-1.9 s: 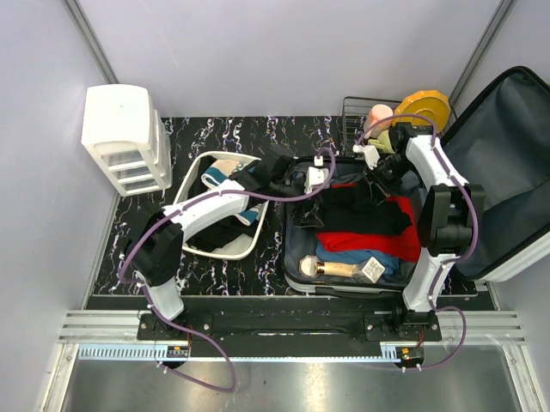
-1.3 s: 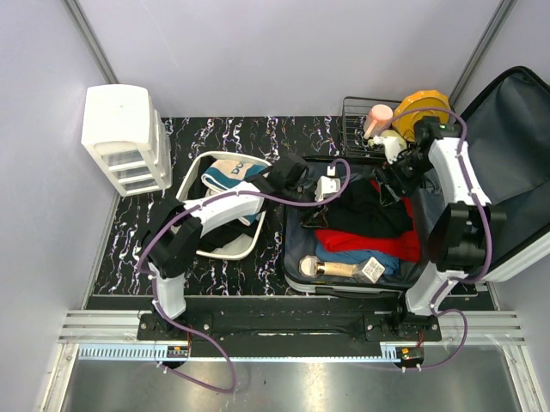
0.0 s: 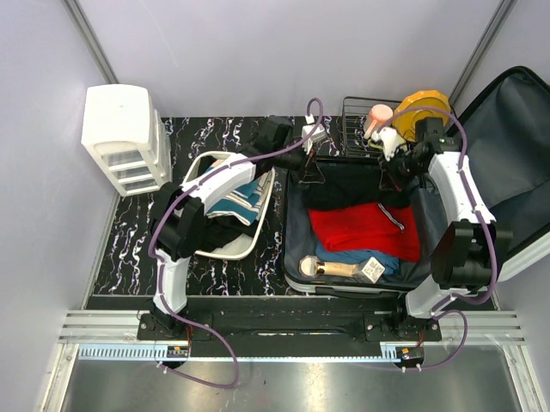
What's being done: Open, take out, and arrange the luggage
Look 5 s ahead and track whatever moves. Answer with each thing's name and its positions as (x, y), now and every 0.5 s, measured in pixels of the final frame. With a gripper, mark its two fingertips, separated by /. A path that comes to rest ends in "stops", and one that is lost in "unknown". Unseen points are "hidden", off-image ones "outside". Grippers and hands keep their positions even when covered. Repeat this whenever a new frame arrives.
black garment: (354, 186) (319, 171) (262, 191) (227, 205) (222, 206) stops
robot's left gripper: (323, 179)/(324, 179) (302, 175)/(303, 176) (240, 204)/(240, 204) (200, 216)/(201, 216) (168, 216)/(185, 206) (172, 174)/(197, 177) (263, 170)/(272, 195) (329, 226)/(318, 252) (339, 230)/(337, 234) (340, 211)/(340, 213) (338, 204)/(338, 206)
robot's right gripper: (382, 186)/(382, 186) (353, 140)/(353, 140) (279, 160)/(279, 160) (234, 172)/(234, 171) (217, 171)/(227, 146) (273, 107)/(294, 86) (361, 166)/(381, 160) (388, 208)/(407, 195) (390, 230)/(409, 212) (358, 240)/(367, 215) (345, 232)/(353, 206)

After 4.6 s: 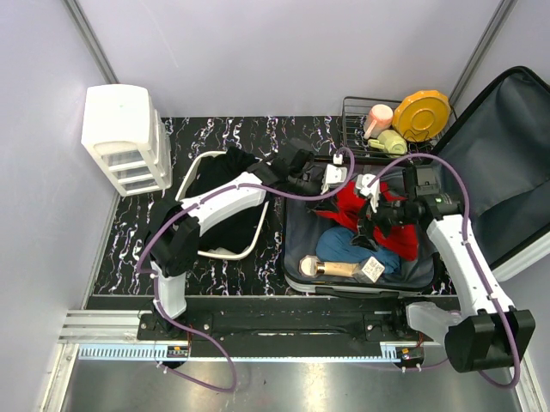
red garment: (371, 215) (371, 216) (371, 216) (370, 216) (368, 213) (365, 209) (365, 208) (332, 174) (278, 131) (248, 125) (239, 120)
robot's left gripper: (340, 208)/(340, 210) (338, 203)/(338, 205) (338, 204)/(338, 206) (336, 202)/(336, 204) (336, 199)/(336, 205) (318, 168)/(318, 195) (341, 190)/(340, 197) (314, 140)/(314, 141) (253, 102)/(253, 104) (223, 74)/(223, 75) (215, 91)/(215, 93)
robot's right gripper: (350, 242)/(357, 216) (347, 231)/(355, 205) (342, 223)/(348, 194) (345, 232)/(350, 204) (353, 210)/(354, 208) (361, 199)/(361, 199) (362, 200)/(362, 200) (356, 181)/(375, 154) (356, 174)/(377, 149) (352, 174)/(371, 151) (351, 175)/(370, 151)

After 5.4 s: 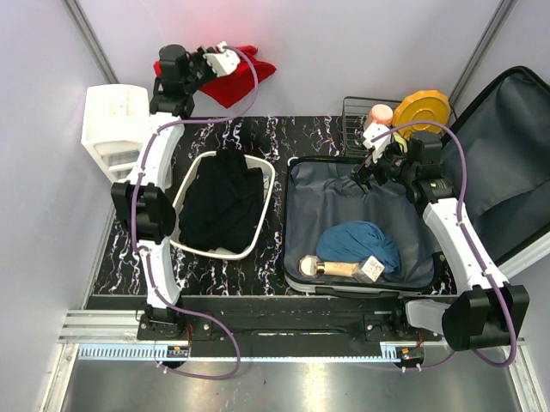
red garment: (222, 76) (230, 144) (237, 167) (231, 188) (227, 193) (226, 195) stops
blue garment: (358, 247) (358, 247) (358, 247) (358, 247) (358, 247) (358, 247) (358, 246) (355, 215) (336, 189) (262, 180) (213, 201)
small clear box with white label: (370, 270) (370, 270) (370, 270) (370, 270) (370, 270) (370, 270) (370, 270) (364, 256) (360, 245) (360, 245) hidden
robot's left gripper: (207, 54)/(208, 55) (213, 129)/(214, 130) (225, 172)/(225, 174) (223, 212)/(224, 231) (219, 187)/(228, 204) (218, 219)/(232, 226) (218, 217)/(232, 225) (218, 193)/(233, 205) (204, 178)/(222, 188) (165, 172)/(186, 174) (155, 184)/(177, 189)
robot's right gripper: (350, 175)/(368, 151) (351, 177)/(370, 152) (351, 177)/(369, 153) (352, 184)/(371, 160) (354, 201)/(370, 180) (359, 244)/(371, 226) (357, 250)/(362, 239) (362, 209)/(362, 209) (347, 173)/(347, 173) (259, 165)/(259, 165) (221, 201)/(225, 191)

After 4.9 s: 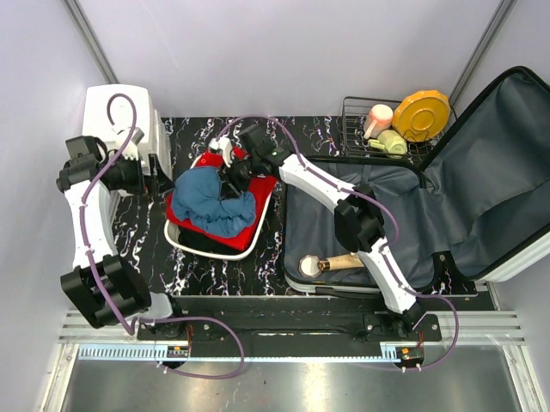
black garment: (222, 202) (222, 202) (222, 202) (222, 202) (216, 206) (183, 227) (158, 233) (158, 233) (134, 243) (132, 245) (130, 246)
red garment: (226, 197) (226, 197) (226, 197) (226, 197) (220, 202) (187, 223) (162, 226) (162, 226) (133, 235) (129, 237) (125, 239)
blue garment: (213, 201) (214, 200) (214, 200) (214, 200) (208, 204) (171, 226) (144, 230) (144, 230) (124, 243) (121, 247) (119, 250)
white laundry basket: (220, 206) (220, 206) (220, 206) (220, 206) (215, 209) (183, 227) (159, 233) (159, 233) (135, 241) (133, 243) (131, 245)
robot's left gripper: (153, 181)/(175, 184) (171, 214)/(187, 229) (194, 226)/(204, 246) (227, 136)/(251, 148) (249, 153)/(271, 162) (204, 185)/(221, 198) (199, 166)/(218, 183) (228, 197)/(239, 209) (170, 182)/(188, 190) (161, 111)/(190, 120) (128, 114)/(158, 116)
robot's right gripper: (220, 198)/(224, 191) (225, 187)/(235, 165) (262, 168)/(277, 148) (307, 151)/(327, 136) (335, 157)/(358, 144) (339, 161)/(362, 148) (338, 162)/(361, 149) (338, 163)/(361, 150) (339, 170)/(361, 156) stops

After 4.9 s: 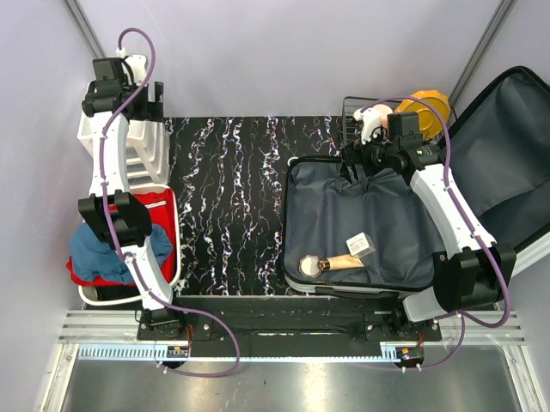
white drawer unit: (124, 135) (124, 135) (150, 132) (173, 129) (177, 128) stops
small clear box with white label: (360, 245) (360, 245) (360, 245) (360, 245) (360, 245) (360, 245) (360, 245) (349, 225) (325, 212) (302, 206) (302, 207)
robot's left gripper: (132, 111)/(162, 114) (142, 129)/(160, 130) (168, 127)/(172, 127) (185, 127)/(207, 131) (179, 102)/(206, 113) (204, 131)/(226, 144) (215, 149)/(236, 157) (202, 127)/(224, 147) (266, 162)/(270, 183) (292, 198)/(295, 216) (293, 199)/(300, 217)
robot's right gripper: (340, 174)/(362, 160) (341, 176)/(362, 163) (341, 176)/(362, 163) (341, 177)/(363, 163) (357, 235)/(367, 212) (366, 258)/(364, 231) (363, 252)/(357, 230) (360, 236)/(355, 221) (320, 214)/(315, 202) (305, 212)/(299, 201) (304, 210)/(299, 200)

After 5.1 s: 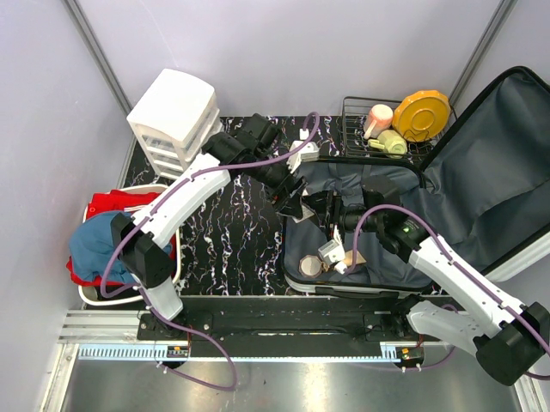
small clear box with white label: (302, 207) (277, 181) hidden hidden (158, 118) (160, 120) hidden hidden hidden hidden (161, 121)
beige cosmetic tube: (344, 261) (344, 261) (344, 261) (344, 261) (344, 261) (344, 261) (344, 261) (344, 261) (343, 257) (339, 228) (327, 203)
robot's left gripper: (296, 197)/(303, 216) (282, 187)/(289, 200) (185, 111)/(201, 119) (144, 100)/(163, 108) (144, 107)/(162, 114) (134, 103)/(160, 115) (142, 89)/(173, 104) (181, 127)/(205, 141) (184, 135)/(208, 147) (194, 129)/(215, 147) (284, 202)/(272, 229)
robot's right gripper: (304, 211)/(299, 200) (307, 208)/(299, 186) (313, 197)/(311, 170) (313, 201)/(312, 173) (316, 199)/(315, 171) (319, 200)/(319, 172) (329, 221)/(333, 190) (343, 272)/(339, 246) (334, 263)/(330, 251) (329, 218)/(331, 213) (320, 190)/(324, 190)

